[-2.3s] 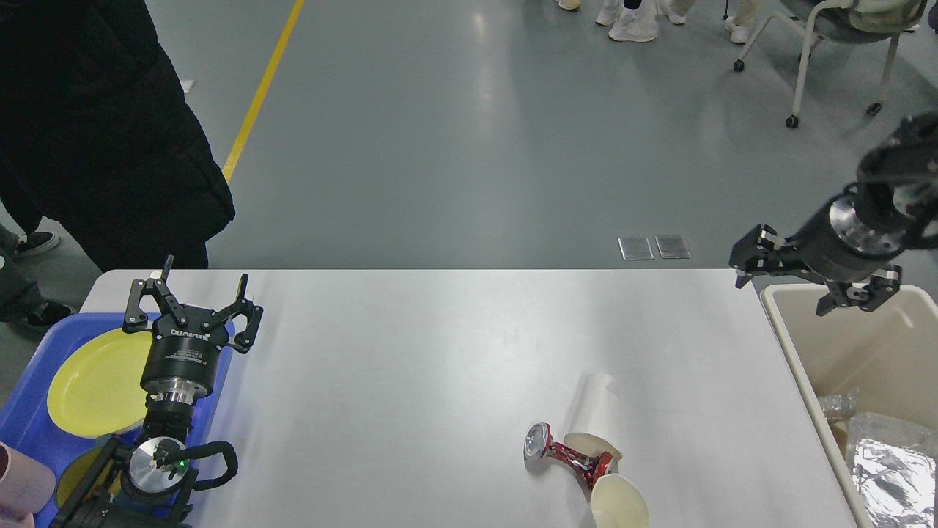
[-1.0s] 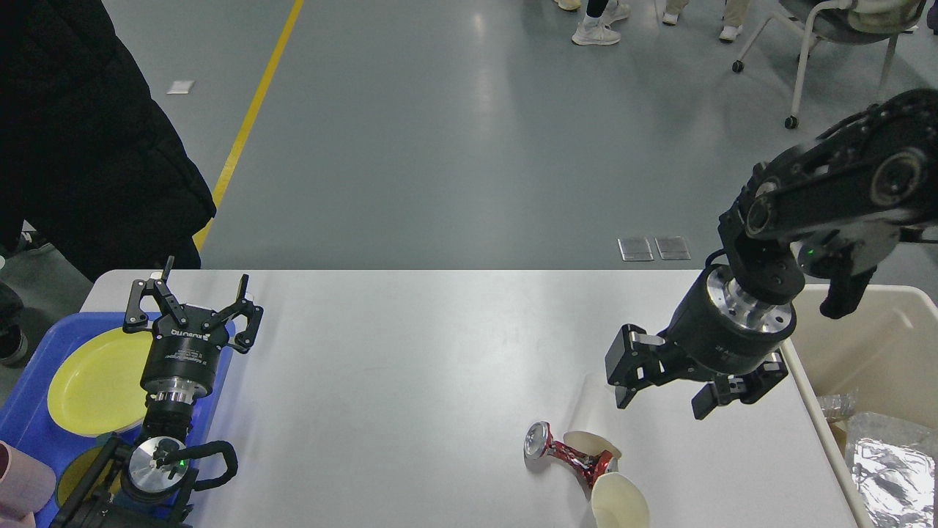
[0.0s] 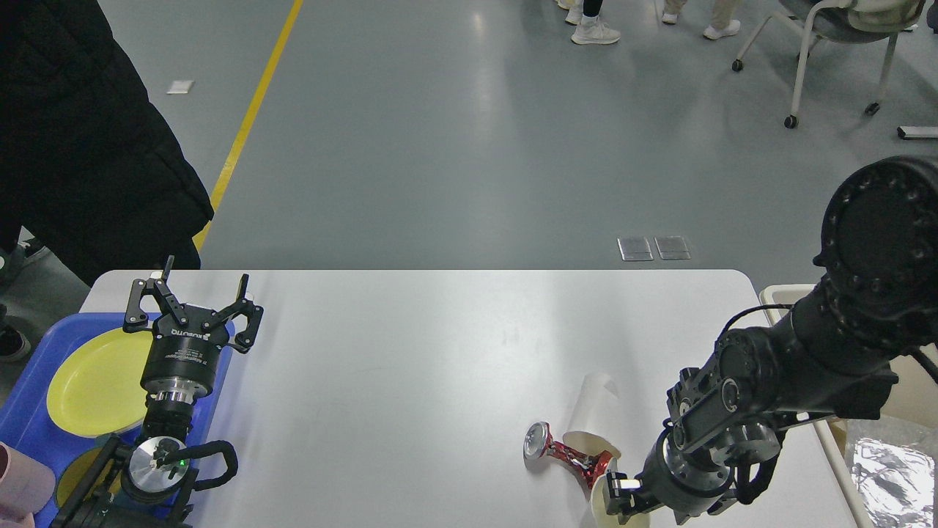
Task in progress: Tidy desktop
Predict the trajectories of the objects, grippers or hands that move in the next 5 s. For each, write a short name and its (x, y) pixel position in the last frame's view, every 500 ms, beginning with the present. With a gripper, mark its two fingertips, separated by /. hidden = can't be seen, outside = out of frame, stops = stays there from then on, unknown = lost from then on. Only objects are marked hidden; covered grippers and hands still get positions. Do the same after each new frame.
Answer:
white paper cup: (617, 507) (616, 509) (619, 508) (664, 430) (693, 331) (763, 337) (857, 374) (891, 415) (888, 458) (862, 466) (869, 491)
robot's right gripper: (626, 518)/(662, 518) (637, 516)/(637, 516) (638, 517)/(638, 517) (677, 454)/(677, 454) (714, 326)/(714, 326) (804, 321)/(804, 321) (908, 362)/(908, 362) (917, 422)/(917, 422) (914, 447)/outside (895, 433)/outside (829, 328)/(899, 353)

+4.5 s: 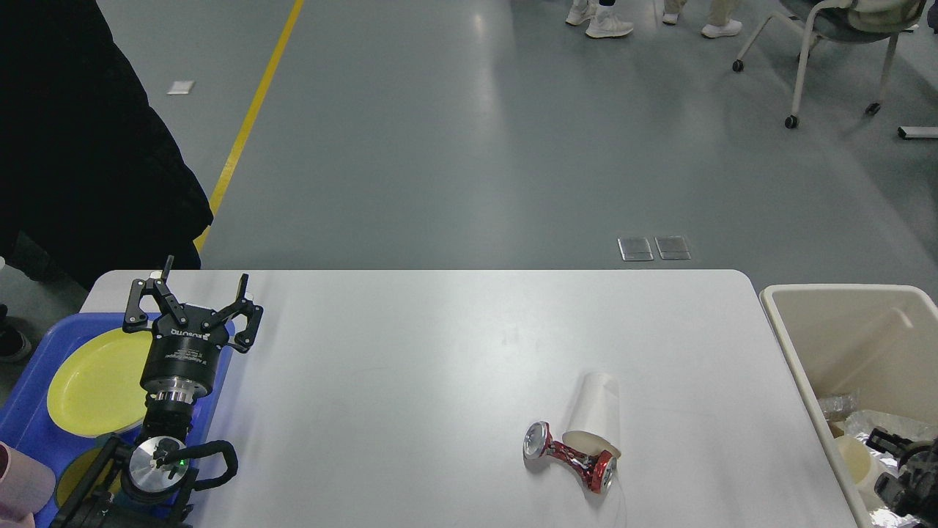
white paper cup: (862, 465) (869, 490) (875, 510) stops
white paper cup: (595, 418) (595, 418) (595, 418) (595, 418) (595, 418) (595, 418) (596, 418) (599, 419) (609, 404) (632, 374) (674, 331)
robot's right gripper: (895, 434)/outside (831, 331)/(901, 356) (692, 301)/(769, 308) (638, 318)/(722, 322) (594, 353)/(667, 366) (574, 392)/(633, 409) (576, 395)/(631, 414) (575, 405)/(619, 420) (594, 413)/(594, 413) (617, 364)/(617, 364) (652, 314)/(652, 314)

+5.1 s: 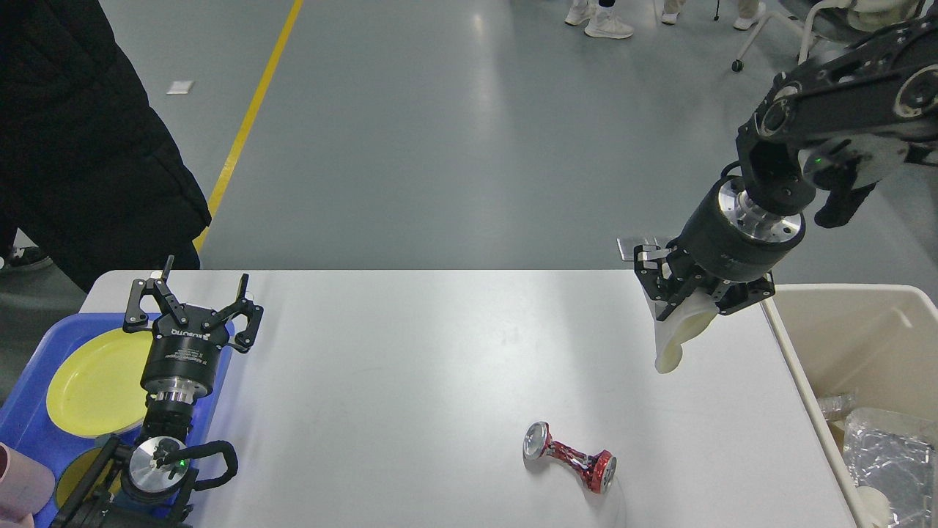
white paper cup: (680, 326) (812, 305) (875, 368) (908, 446) (908, 483) (891, 476) (876, 465) stops
robot's right gripper: (656, 313)/(656, 313) (760, 290)/(760, 290) (921, 366)/(921, 366) outside (922, 444)/outside (921, 427)/outside (914, 418)/outside (849, 298)/(916, 332) (689, 238)/(768, 243) (623, 285)/(706, 289) (607, 293)/(690, 297)

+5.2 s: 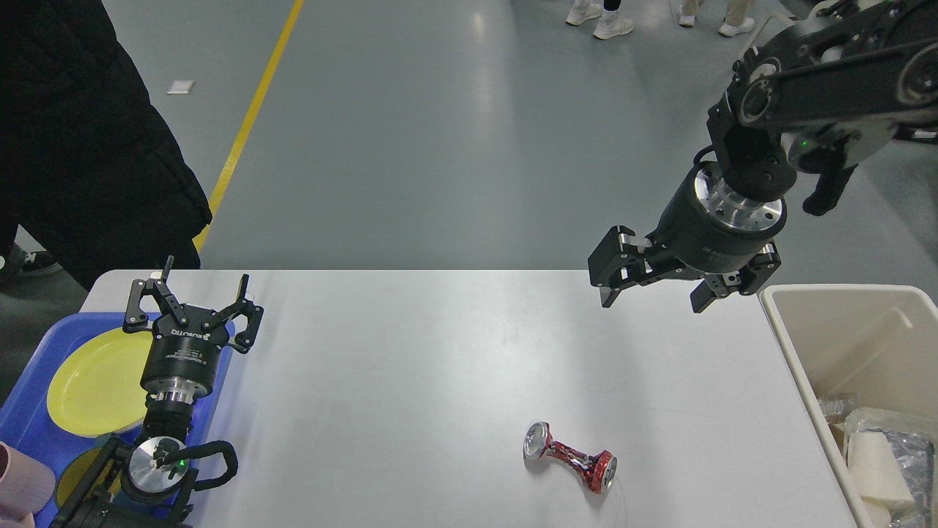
crushed red can: (570, 458) (570, 458) (570, 458) (570, 458) (570, 458) (569, 458) (570, 458) (571, 449) (574, 425) (619, 352) (709, 298)
robot's right gripper: (598, 306)/(679, 309) (575, 371)/(646, 356) (543, 481)/(580, 432) (554, 492)/(587, 450) (551, 480)/(585, 441) (554, 477)/(586, 442) (567, 471)/(584, 453) (576, 466)/(576, 466) (573, 435)/(573, 435) (607, 357)/(607, 357) (696, 299)/(696, 299)

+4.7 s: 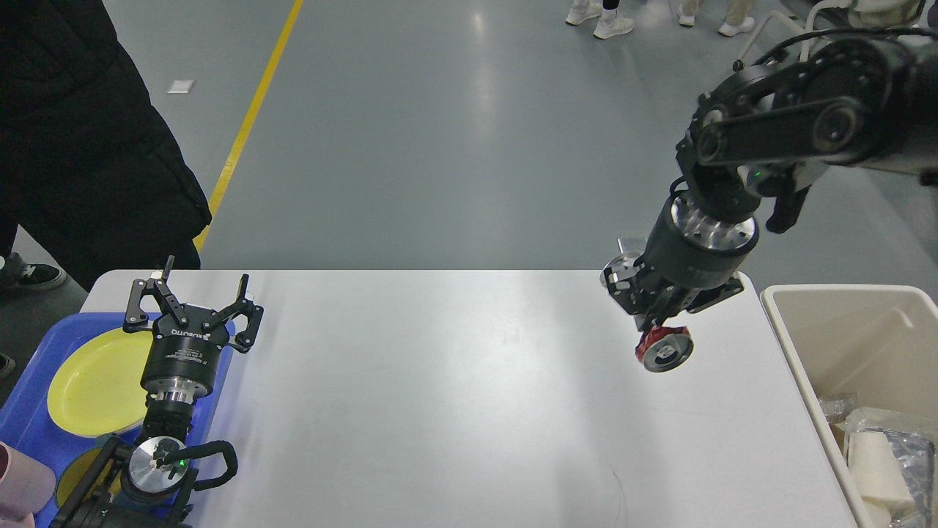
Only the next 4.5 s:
crushed red can: (648, 317) (751, 285) (827, 344) (902, 404) (918, 448) (898, 437) (851, 440) hidden hidden hidden
crumpled clear plastic: (837, 406) (837, 406) (837, 406) (837, 406) (837, 406) (837, 406) (833, 399) (821, 377) (821, 375) hidden
robot's right gripper: (646, 322)/(646, 322) (749, 292)/(749, 292) (888, 334)/(888, 334) (934, 396)/(934, 396) (923, 449)/(923, 449) (897, 426)/outside (893, 415)/outside (842, 250)/(883, 296) (769, 138)/(739, 195) (725, 193)/(676, 234)

